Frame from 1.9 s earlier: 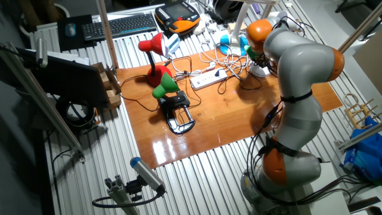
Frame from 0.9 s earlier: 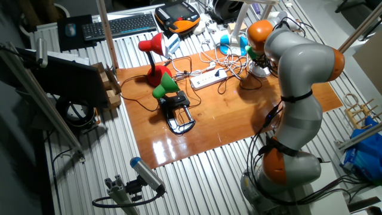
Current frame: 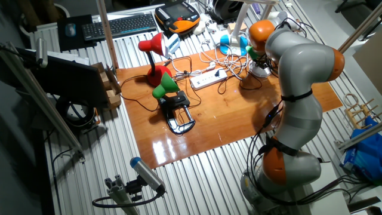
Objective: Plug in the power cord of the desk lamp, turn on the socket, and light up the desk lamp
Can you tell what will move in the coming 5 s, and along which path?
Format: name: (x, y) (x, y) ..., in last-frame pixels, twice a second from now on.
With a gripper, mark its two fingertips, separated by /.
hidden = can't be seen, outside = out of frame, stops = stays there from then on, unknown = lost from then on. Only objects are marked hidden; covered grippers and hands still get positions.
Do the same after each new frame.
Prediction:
gripper: (257, 66)/(257, 66) (257, 66)/(257, 66) (256, 66)/(256, 66) (256, 66)/(256, 66) (257, 66)/(257, 66) (255, 65)/(255, 65) (251, 63)/(251, 63) stops

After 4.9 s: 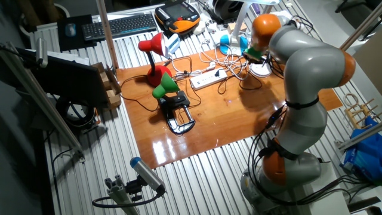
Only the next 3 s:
gripper: (248, 64)/(248, 64) (248, 64)/(248, 64) (242, 68)/(242, 68) (236, 67)/(236, 67) (232, 65)/(232, 65) stops

